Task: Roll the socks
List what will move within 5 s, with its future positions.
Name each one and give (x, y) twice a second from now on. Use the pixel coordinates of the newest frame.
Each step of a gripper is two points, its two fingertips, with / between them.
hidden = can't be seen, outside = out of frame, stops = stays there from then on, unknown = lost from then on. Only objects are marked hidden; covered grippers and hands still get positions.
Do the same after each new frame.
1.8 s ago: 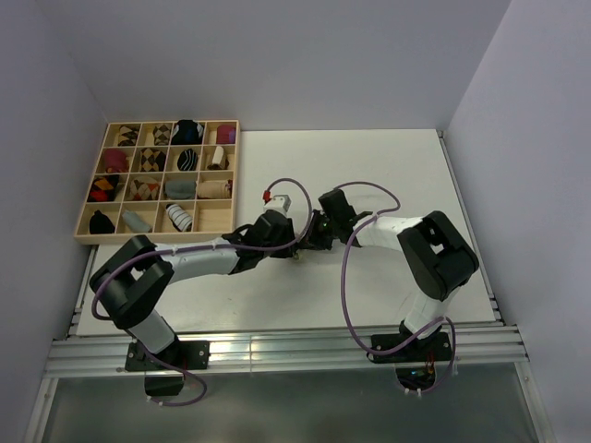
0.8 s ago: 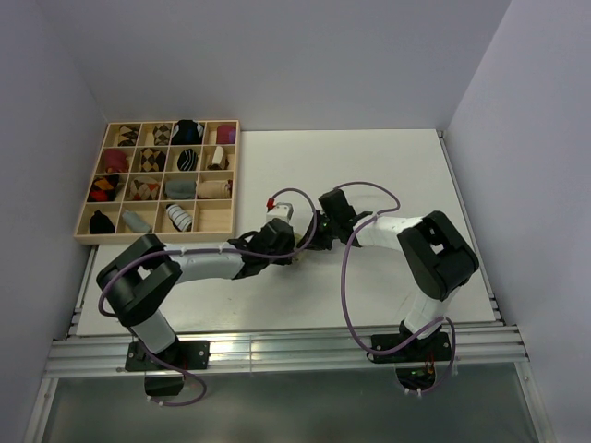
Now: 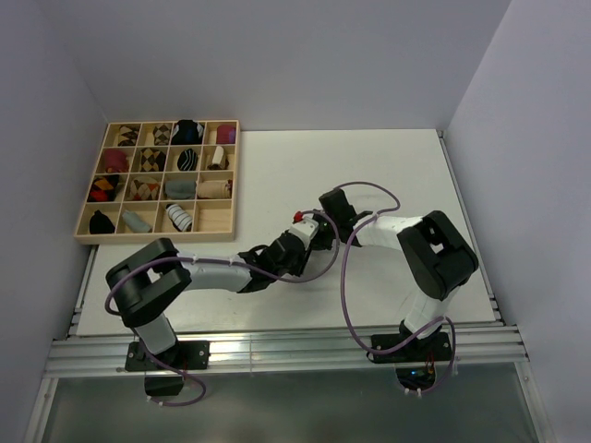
pale green sock roll: hidden (292, 241) (293, 239) (297, 244) (297, 250) (295, 252) (294, 254) (292, 254) hidden hidden hidden
robot's left gripper: (298, 253)/(307, 258) (297, 250)/(305, 254) (301, 250)/(301, 250) (305, 250)/(305, 250) (296, 255)/(296, 255) (293, 256)/(293, 256) (292, 259)/(292, 259) (288, 258)/(290, 256) (291, 252)/(301, 252) (287, 256)/(297, 259) (294, 257)/(294, 257)
robot's right gripper: (300, 246)/(300, 246) (300, 244)/(300, 244) (303, 240)/(305, 241) (328, 222)/(333, 225) (320, 237)/(324, 240) (302, 249)/(306, 250) (296, 247)/(299, 248) stops

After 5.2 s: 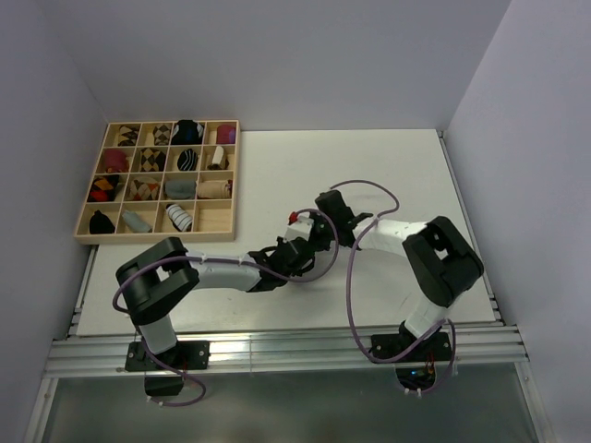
pale green sock roll: hidden (285, 248) (282, 253) (283, 253) (282, 255) (281, 255) (280, 256) hidden hidden hidden (260, 226)
robot's left gripper: (295, 257)/(295, 257) (286, 251)/(286, 251) (280, 257)/(280, 257) (280, 255)/(280, 255) (276, 259)/(278, 257) (277, 249)/(290, 246) (267, 254)/(281, 254) (272, 259)/(286, 262) (277, 257)/(285, 259) (279, 256)/(283, 257) (262, 233)/(267, 233)
robot's right gripper: (297, 246)/(298, 247) (308, 236)/(313, 239) (293, 245)/(298, 247) (285, 249)/(290, 250) (284, 252)/(288, 254) (283, 252)/(287, 254) (283, 253)/(288, 254) (283, 253)/(288, 254) (284, 251)/(288, 253) (286, 247)/(291, 248) (320, 214)/(338, 222)

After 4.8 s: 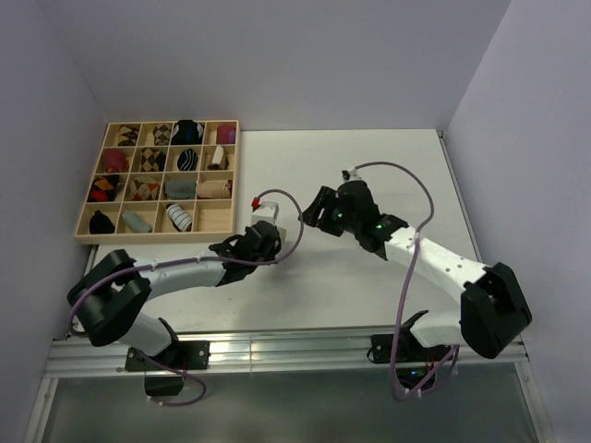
pale green sock roll: (277, 238) (223, 200) hidden hidden hidden (216, 218) stops
robot's left gripper: (271, 247)/(275, 247) (221, 212)/(225, 211) (209, 213)/(213, 211) (214, 220)/(217, 218) (215, 223)/(218, 220) (212, 223)/(223, 215) (202, 227)/(221, 215) (163, 192)/(188, 178) (67, 207)/(102, 182) (48, 247)/(83, 221) (41, 263)/(72, 235)
robot's right gripper: (301, 217)/(316, 223) (337, 216)/(361, 224) (339, 225)/(362, 232) (339, 229)/(362, 236) (338, 230)/(359, 237) (337, 231)/(358, 238) (338, 232)/(359, 239) (367, 199)/(396, 206) (437, 202)/(471, 213) (446, 222)/(479, 232) (438, 220)/(472, 230)

